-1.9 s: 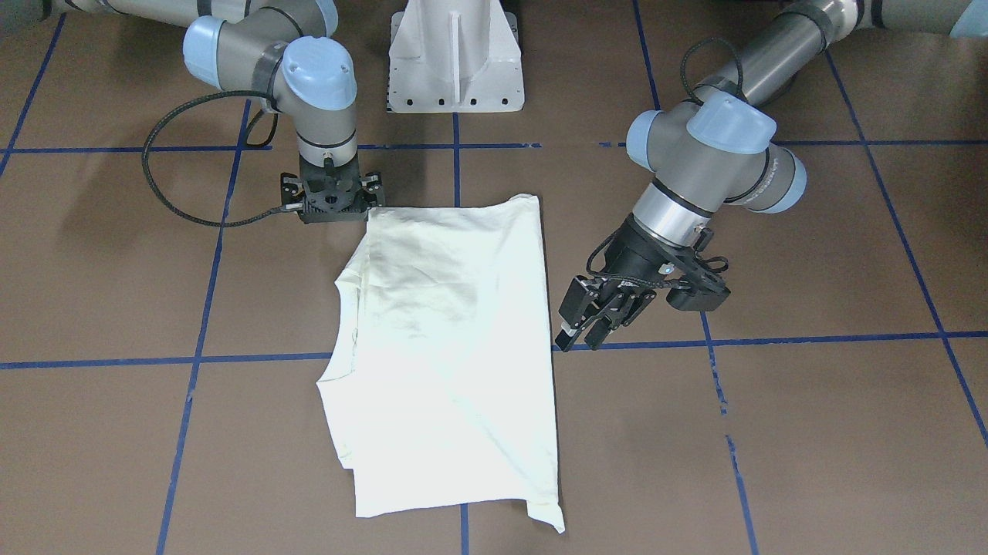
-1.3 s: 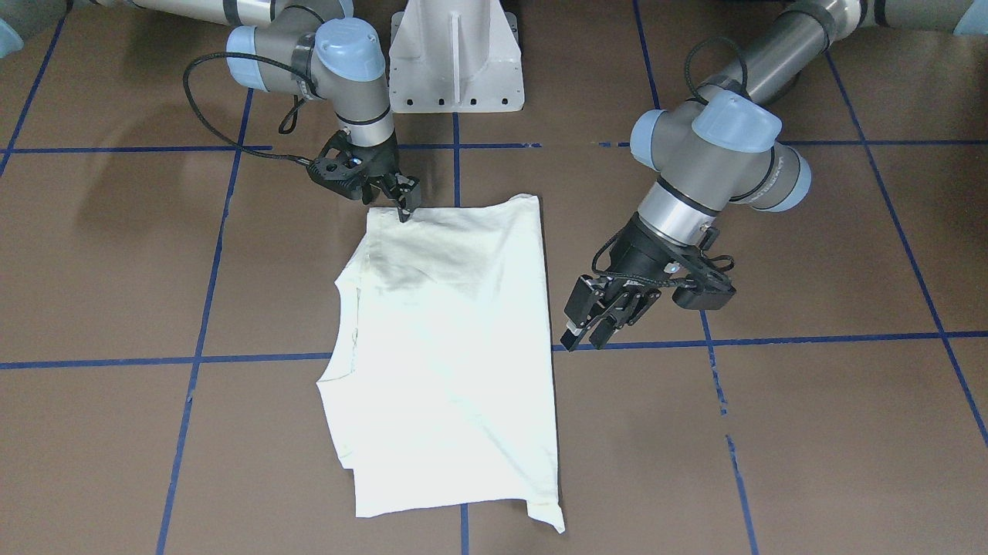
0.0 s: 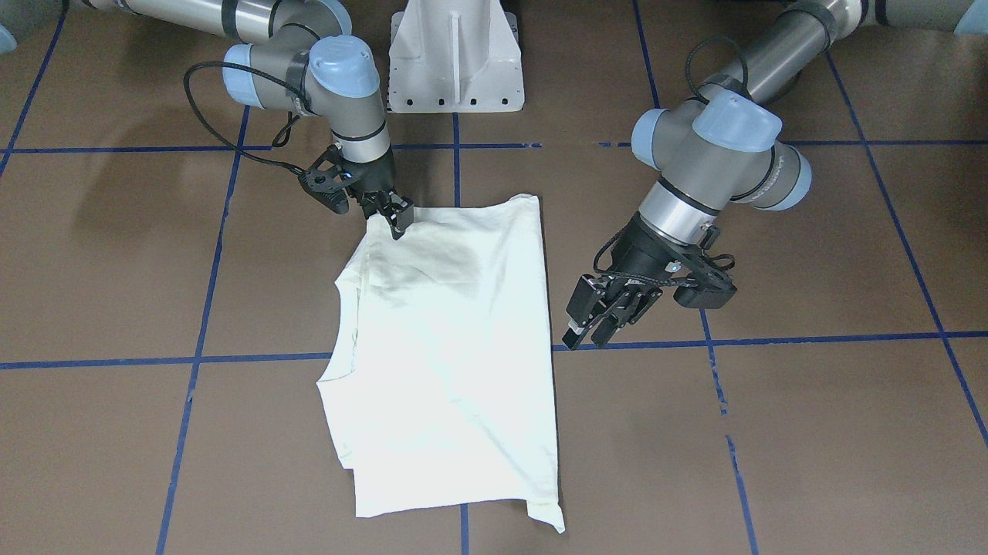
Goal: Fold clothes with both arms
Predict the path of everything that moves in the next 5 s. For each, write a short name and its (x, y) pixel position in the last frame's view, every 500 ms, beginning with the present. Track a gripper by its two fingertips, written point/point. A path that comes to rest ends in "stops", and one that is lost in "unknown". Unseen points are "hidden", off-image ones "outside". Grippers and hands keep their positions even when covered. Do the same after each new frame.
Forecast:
white T-shirt: (448, 359) (448, 359) (448, 359) (448, 359) (448, 359) (448, 358) (448, 357) (448, 357) (448, 356) (448, 351) (451, 328)
robot's left gripper: (594, 347)/(567, 348) (595, 347)/(568, 348) (595, 347)/(568, 348) (595, 347)/(568, 348) (605, 317)/(580, 318) (572, 222)/(549, 225) (541, 199)/(518, 204) (537, 203)/(515, 208) (532, 207)/(525, 209) (533, 198)/(531, 198) (535, 139)/(533, 139)
robot's right gripper: (399, 238)/(374, 221) (397, 236)/(378, 223) (398, 233)/(383, 224) (392, 230)/(389, 228) (395, 226)/(391, 224) (394, 221)/(391, 219) (391, 221)/(388, 219) (391, 222)/(387, 220) (390, 222)/(387, 220) (395, 216)/(392, 215) (406, 161)/(402, 160)

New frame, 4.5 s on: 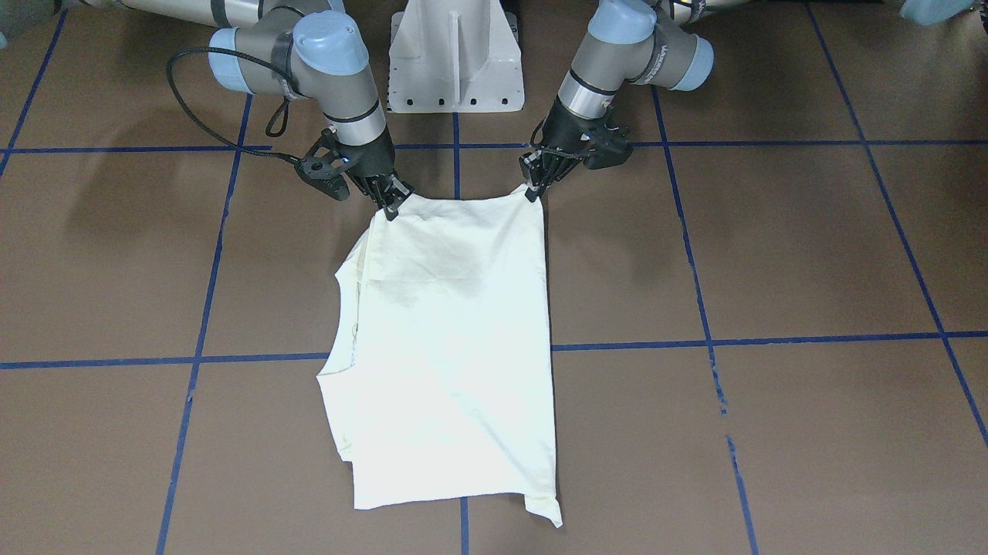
white T-shirt: (448, 353) (451, 330) (454, 307) (457, 284) (459, 297) (461, 313) (462, 322) stops
robot's left gripper: (531, 201)/(530, 201) (536, 146)/(535, 146) (521, 112)/(520, 112) (526, 177)/(524, 177) (546, 270)/(544, 271) (553, 328)/(551, 328) (555, 364)/(551, 364) (568, 352)/(546, 354) (581, 323)/(580, 322) (556, 304)/(556, 304) (536, 279)/(536, 279)
robot's right gripper: (394, 218)/(391, 216) (406, 167)/(402, 166) (403, 137)/(399, 136) (387, 196)/(383, 194) (392, 257)/(389, 255) (391, 308)/(388, 305) (396, 334)/(393, 331) (394, 347)/(391, 343) stops

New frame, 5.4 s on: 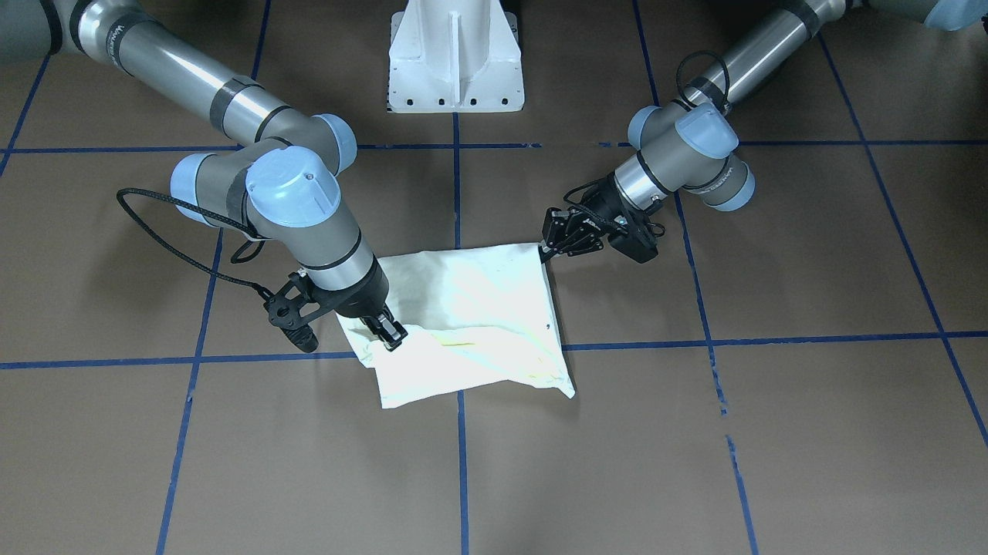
robot's left gripper: (531, 256)/(531, 256) (513, 231)/(513, 230) (511, 204)/(511, 204) (504, 221)/(504, 221) (491, 258)/(491, 258) (490, 300)/(490, 300) (499, 361)/(499, 361) (535, 414)/(535, 414) (574, 388)/(573, 388) (595, 366)/(594, 366) (598, 364)/(598, 364)
robot's right gripper: (395, 348)/(392, 345) (393, 350)/(390, 347) (388, 363)/(380, 354) (404, 378)/(370, 345) (426, 356)/(387, 324) (412, 347)/(374, 316) (399, 341)/(362, 311) (408, 331)/(370, 302) (441, 285)/(426, 277) (448, 285)/(448, 285) (455, 334)/(455, 334)

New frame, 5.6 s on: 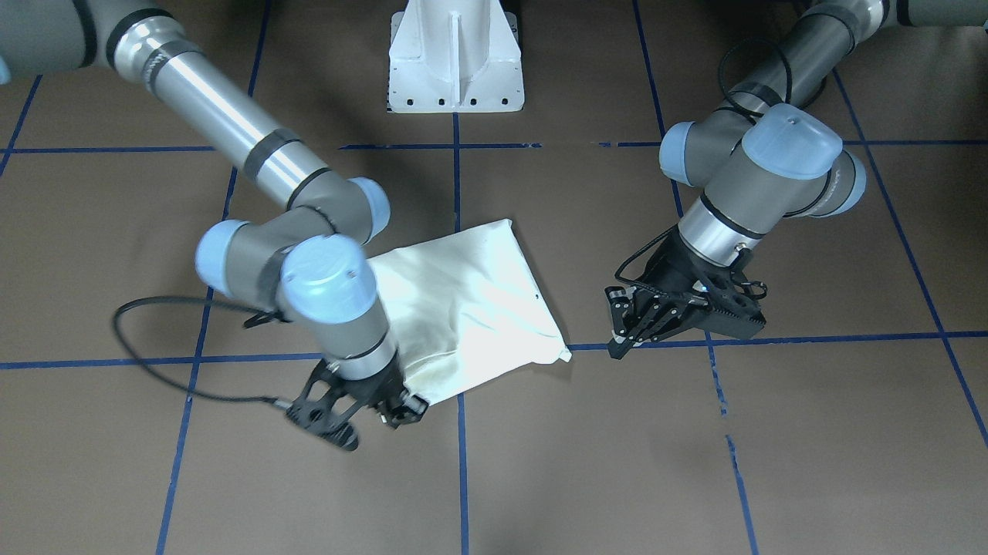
robot's left gripper: (612, 357)/(611, 357) (682, 345)/(681, 345) (906, 342)/(906, 342) outside outside outside outside outside outside outside outside
robot's right gripper: (398, 423)/(398, 423) (237, 455)/(237, 455) outside outside outside outside outside outside stops

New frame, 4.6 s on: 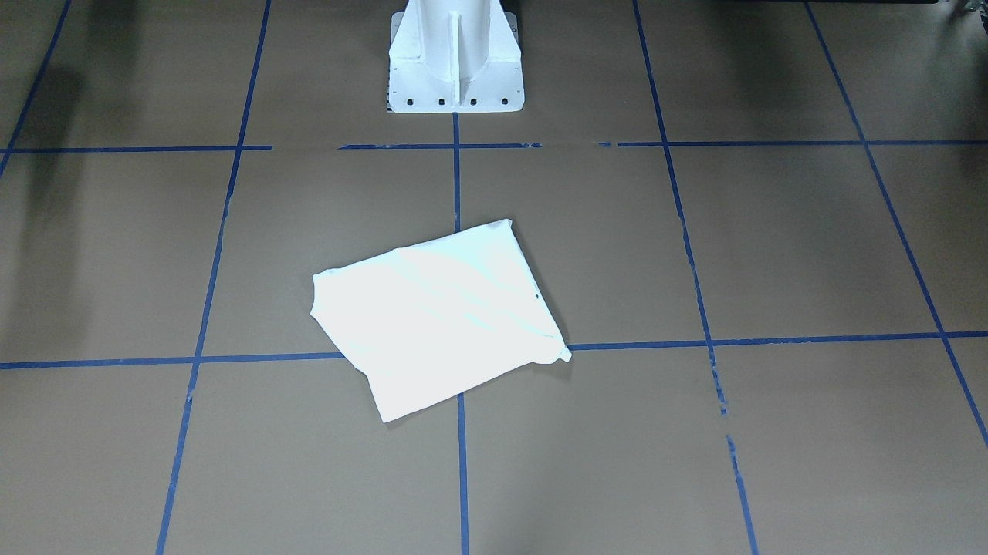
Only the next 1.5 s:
robot's left gripper: outside outside outside/(982, 195) outside/(981, 195)

